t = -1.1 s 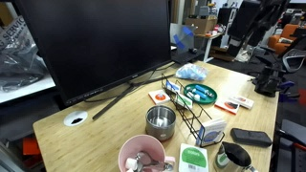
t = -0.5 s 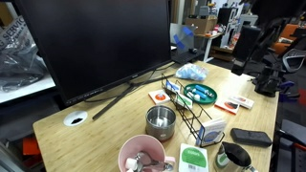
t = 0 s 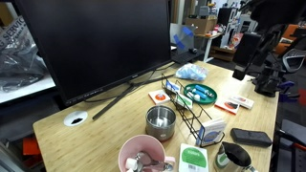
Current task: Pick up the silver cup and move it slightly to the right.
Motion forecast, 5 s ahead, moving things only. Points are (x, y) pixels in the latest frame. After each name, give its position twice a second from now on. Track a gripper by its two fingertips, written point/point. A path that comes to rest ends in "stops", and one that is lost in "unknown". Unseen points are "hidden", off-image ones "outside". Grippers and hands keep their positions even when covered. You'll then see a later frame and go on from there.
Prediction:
silver cup with handle: (233, 160) (233, 160) (233, 160) (233, 160) (233, 160) (233, 160) (233, 160) (233, 159) (231, 157) (227, 158) (232, 145)
black robot gripper: (238, 78)/(257, 66) (240, 97)/(260, 85) (241, 114)/(263, 101) (243, 130)/(265, 118) (241, 142)/(264, 130) (234, 148)/(257, 137) (231, 153)/(255, 143) (232, 154)/(248, 147) (232, 152)/(238, 148) (231, 150)/(234, 147) (237, 135)/(239, 133)

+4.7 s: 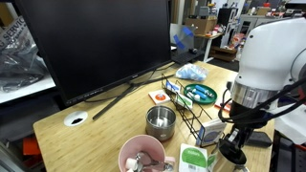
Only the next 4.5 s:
silver cup with handle: (226, 159) (235, 138) (238, 117) (239, 97) (232, 99) (225, 102) (224, 106) (223, 107) (221, 108) (220, 109)
black robot gripper: (231, 149)/(234, 147) (239, 128)/(242, 126) (243, 110)/(246, 109) (246, 92)/(249, 92) (239, 95)/(242, 95) (232, 99)/(235, 100) (230, 101)/(235, 103) (226, 101)/(236, 105) (221, 99)/(238, 105) (216, 98)/(239, 106)

